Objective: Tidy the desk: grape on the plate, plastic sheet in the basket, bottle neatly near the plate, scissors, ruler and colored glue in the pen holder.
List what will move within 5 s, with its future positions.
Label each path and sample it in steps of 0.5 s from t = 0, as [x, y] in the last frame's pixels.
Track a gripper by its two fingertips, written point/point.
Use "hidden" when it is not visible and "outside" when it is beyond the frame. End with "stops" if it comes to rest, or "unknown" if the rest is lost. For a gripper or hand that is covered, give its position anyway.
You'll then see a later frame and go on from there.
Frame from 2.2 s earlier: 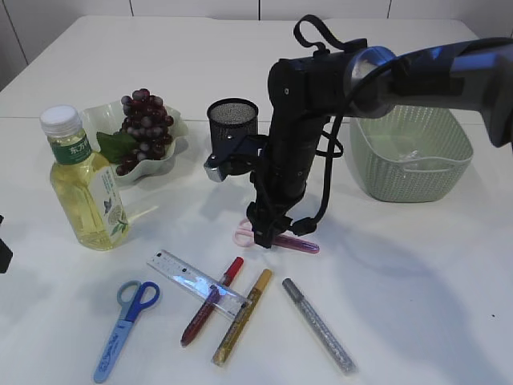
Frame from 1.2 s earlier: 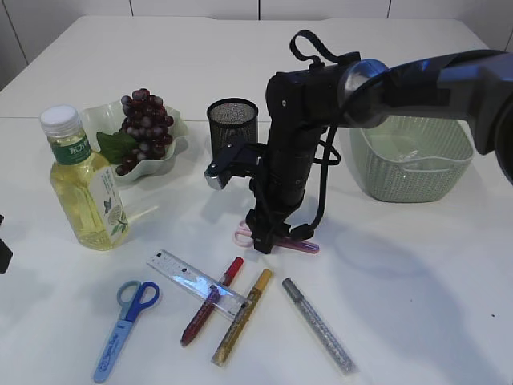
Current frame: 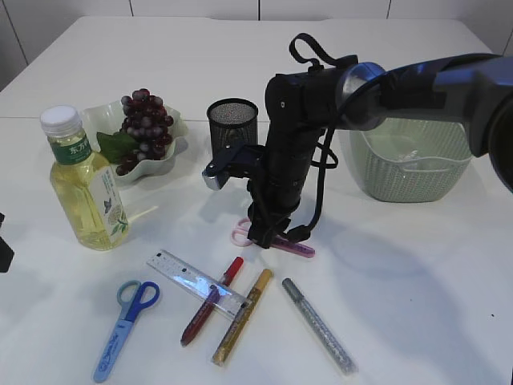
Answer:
robot's right gripper: [258, 249]/[262, 240] [259, 238]/[261, 234] [260, 248]/[265, 230] [257, 253]/[261, 235] [261, 254]/[264, 234] [264, 254]/[267, 234] [264, 259]/[267, 239] [268, 262]/[271, 242] [268, 261]/[270, 247] stops

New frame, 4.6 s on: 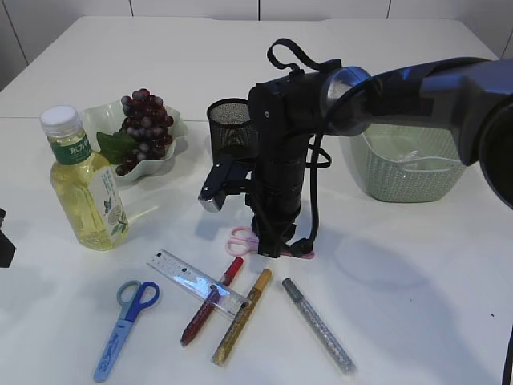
pink scissors: [266, 246] [266, 246] [266, 246] [264, 245] [259, 239] [258, 197] [259, 141] [246, 91] [234, 42] [229, 64] [235, 117]
robot's left gripper: outside/[9, 257] outside/[9, 257] outside/[9, 257] outside/[9, 257] outside/[9, 257] outside/[9, 257] outside/[8, 259] outside/[7, 264] outside/[5, 270] outside/[3, 275] outside/[3, 275]
robot's right gripper: [267, 259]/[269, 248] [267, 259]/[269, 248] [268, 258]/[269, 249] [265, 258]/[266, 248] [258, 249]/[260, 240] [261, 207]/[264, 199] [257, 144]/[263, 139] [230, 74]/[237, 69] [226, 56]/[233, 51] [220, 75]/[227, 71] [213, 84]/[230, 73]

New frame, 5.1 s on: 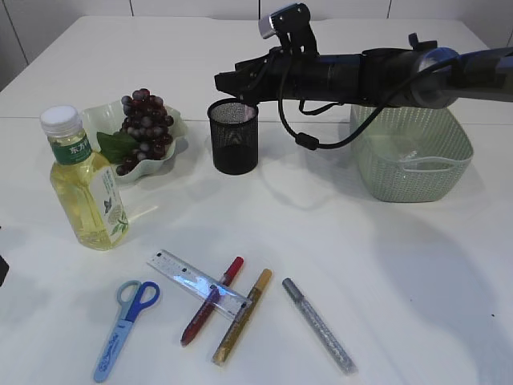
robot's left gripper: outside/[3, 276] outside/[3, 276] outside [34, 300]/[62, 303] [100, 280]/[128, 280] [113, 315]/[147, 314] [119, 322]/[152, 322] [125, 316]/[158, 314] [121, 318]/[154, 315] [120, 327]/[153, 324] [133, 330]/[156, 331]
robot's right gripper: [213, 84]/[231, 73] [262, 61]/[286, 53] [352, 119]/[383, 110] [427, 210]/[461, 196] [437, 211]/[471, 196] stops

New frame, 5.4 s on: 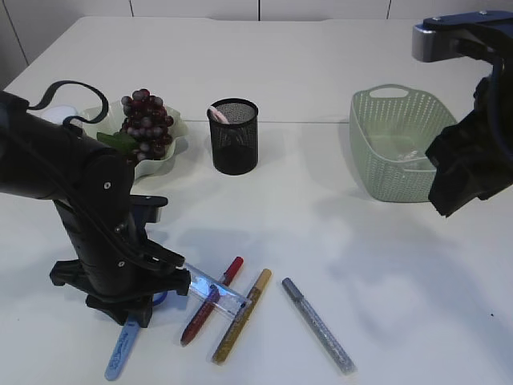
blue scissors: [133, 325] [133, 325] [124, 303] [120, 263] [142, 193] [199, 157] [226, 150] [231, 141] [232, 138] stops
robot's left gripper: [136, 329]/[150, 330] [136, 328]/[148, 329] [130, 300]/[143, 301] [127, 254]/[140, 255] [147, 183]/[160, 183] [211, 158]/[224, 158] [232, 146]/[245, 145] [237, 136]/[250, 134] stops
robot's right gripper: [438, 213]/[472, 198] [438, 213]/[472, 198] [438, 213]/[472, 198] [403, 188]/[437, 178] [351, 145]/[386, 144] [314, 112]/[347, 115] [273, 76]/[304, 85] [240, 76]/[269, 90] [229, 75]/[256, 91] [214, 83]/[240, 100] [222, 90]/[230, 96]

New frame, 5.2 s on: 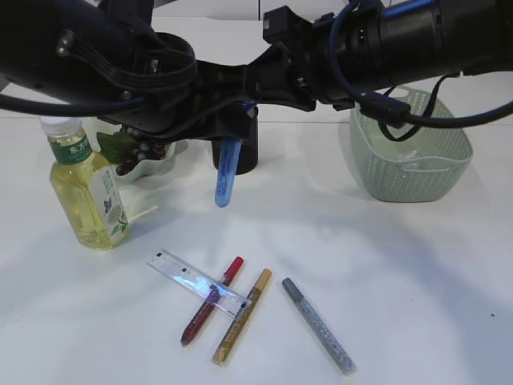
blue scissors: [232, 136] [233, 135] [235, 125] [239, 85] [242, 60] [244, 85] [245, 111] [232, 131] [232, 134] hidden hidden
robot's left gripper: [238, 133]/[251, 131] [230, 136]/[251, 134] [189, 123]/[232, 123] [72, 164]/[116, 161] outside/[37, 236] outside/[13, 241] outside/[15, 235] outside/[15, 235] outside/[8, 248] outside/[5, 251] outside/[7, 252]
robot's right gripper: [224, 92]/[227, 94] [223, 91]/[227, 93] [229, 87]/[232, 89] [227, 44]/[231, 46] [243, 14]/[246, 15] [239, 40]/[241, 40] [239, 57]/[243, 57] [233, 61]/[248, 63] [262, 86]/[281, 88] [194, 138]/[218, 130] [165, 205]/[191, 187]

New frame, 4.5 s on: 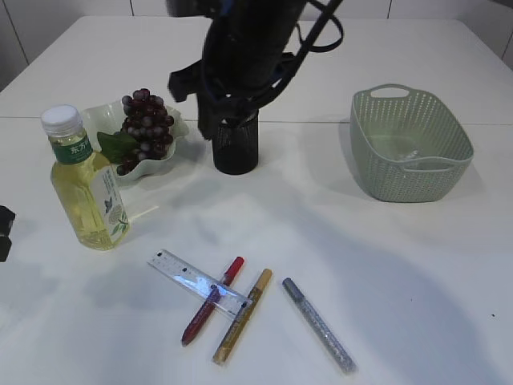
robot's right gripper: [190, 141]/[215, 132] [164, 208]/[190, 190] [159, 261]/[186, 238] [169, 269]/[196, 244] [164, 292]/[192, 264] [171, 295]/[198, 267] [175, 305]/[202, 277] [175, 305]/[202, 276] [176, 304]/[203, 276] [181, 301]/[200, 280] [183, 299]/[199, 282]

